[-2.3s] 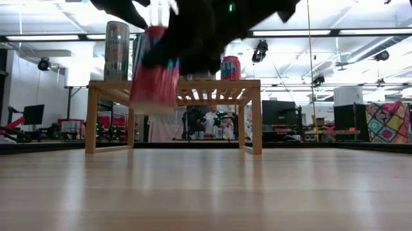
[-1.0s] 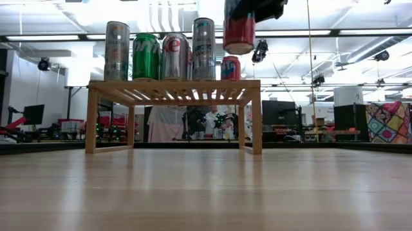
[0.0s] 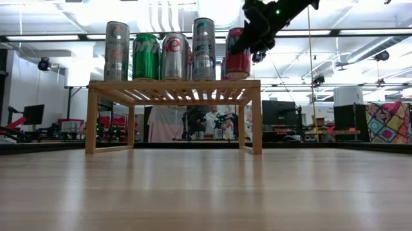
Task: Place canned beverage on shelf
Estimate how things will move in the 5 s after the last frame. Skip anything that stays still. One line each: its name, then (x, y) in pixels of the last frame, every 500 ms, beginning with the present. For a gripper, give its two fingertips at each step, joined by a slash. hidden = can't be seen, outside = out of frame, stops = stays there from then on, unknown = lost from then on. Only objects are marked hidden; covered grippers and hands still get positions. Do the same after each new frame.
red Fanta can: (238, 54) (237, 57) (237, 59) (236, 60) (235, 62) stops
robot's right gripper: (234, 51)/(239, 54) (232, 57)/(239, 61) (229, 57)/(238, 62) (229, 61)/(237, 64) (229, 61)/(237, 65) (230, 62)/(238, 65) (230, 63)/(239, 67) (230, 63)/(239, 67) (230, 64)/(239, 67) (229, 64)/(240, 68) (226, 54)/(237, 59)

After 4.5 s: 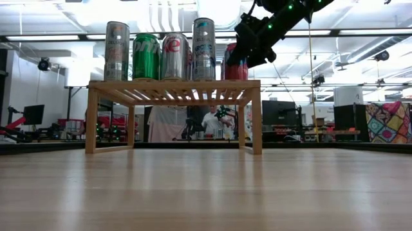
robot's right gripper: (229, 64)/(240, 68) (226, 54)/(237, 59) (223, 31)/(234, 39) (234, 29)/(239, 34) (249, 52)/(249, 52) (245, 53)/(245, 53) (238, 55)/(238, 55) (238, 58)/(238, 58) (235, 56)/(235, 56) (235, 42)/(235, 42) (227, 4)/(227, 4)

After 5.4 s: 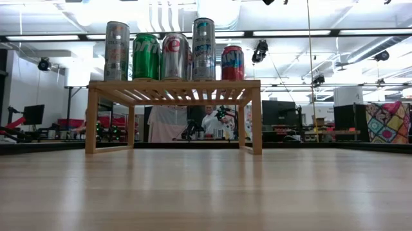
robot's left gripper: outside outside outside outside outside outside outside outside outside outside (129, 15)/(107, 1)
robot's right gripper: outside (240, 7)/(240, 7) (242, 0)/(242, 0) (242, 0)/(242, 0) (241, 3)/(241, 3) (241, 3)/(241, 3) (241, 3)/(241, 3) (242, 5)/(242, 5) (242, 5)/(242, 5) (253, 19)/(253, 19) (232, 46)/(232, 47)

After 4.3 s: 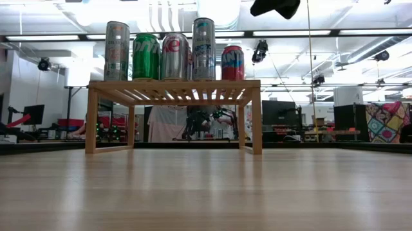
red Fanta can: hidden hidden (133, 36) (140, 41) (157, 37) (167, 32) (173, 36) (185, 32) (200, 23) (216, 14) (224, 6)
robot's left gripper: outside (106, 3)/outside (136, 30)/(118, 21) (143, 40)/(129, 31) (153, 33)/(142, 21) (164, 27)/(159, 13) (168, 25)/(161, 8) (170, 12)/(159, 3) outside outside outside
robot's right gripper: (252, 12)/(252, 12) (240, 37)/(240, 37) (220, 43)/(220, 50) (184, 31)/(191, 50) (167, 35)/(178, 52) (166, 34)/(177, 51) (168, 38)/(177, 50) (202, 61)/(204, 67) (220, 35)/(220, 44) (222, 11)/(221, 24) (218, 4)/(215, 15)

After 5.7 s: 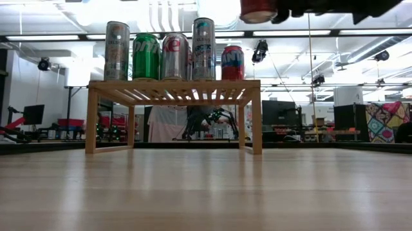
red Fanta can: (259, 0) (260, 1) (250, 9) (243, 24) (241, 35) (238, 46) (238, 52) (238, 54) stops
robot's right gripper: outside outside/(250, 8) (243, 6)/(243, 17) (235, 27)/(240, 37) (232, 40)/(239, 50) (230, 50)/(238, 58) (229, 58)/(238, 64) (229, 59)/(238, 65) (230, 60)/(239, 65) (229, 62)/(240, 67) (229, 63)/(240, 69)

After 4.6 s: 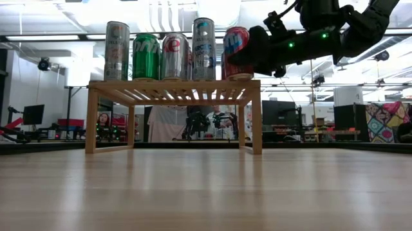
robot's right gripper: (229, 62)/(240, 68) (229, 63)/(241, 69) (230, 64)/(241, 69) (229, 63)/(242, 68) (227, 59)/(240, 64) (228, 57)/(240, 62) (229, 52)/(241, 57) (229, 49)/(241, 54) (230, 46)/(242, 52) (230, 44)/(242, 50) (230, 40)/(243, 46)

